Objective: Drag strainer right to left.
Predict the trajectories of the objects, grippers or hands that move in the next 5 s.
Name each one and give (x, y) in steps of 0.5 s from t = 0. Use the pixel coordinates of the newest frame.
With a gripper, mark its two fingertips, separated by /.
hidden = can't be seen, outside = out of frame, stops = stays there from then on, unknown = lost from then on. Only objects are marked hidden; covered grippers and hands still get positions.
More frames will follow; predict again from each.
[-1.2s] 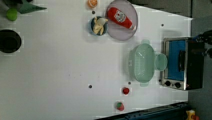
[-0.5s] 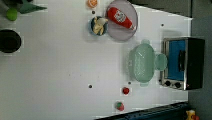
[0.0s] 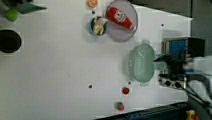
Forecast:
green strainer: (141, 63) (141, 63) (141, 63) (137, 64) (131, 65) (122, 65) (111, 66) (102, 65) (94, 64) (86, 63) (84, 62)
black robot gripper: (153, 61)/(159, 75) (135, 61)/(137, 75) (135, 56)/(135, 70) (129, 58)/(131, 72) (124, 58)/(126, 72) (113, 58)/(115, 72) (102, 57)/(103, 72) (90, 57)/(90, 72) (80, 56)/(80, 72) (72, 55)/(73, 72) (75, 55)/(76, 72)

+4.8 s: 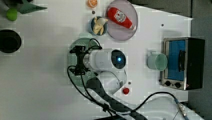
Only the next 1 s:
black robot gripper: (70, 52)/(69, 70) (82, 58)/(87, 75) (153, 37)/(159, 57)

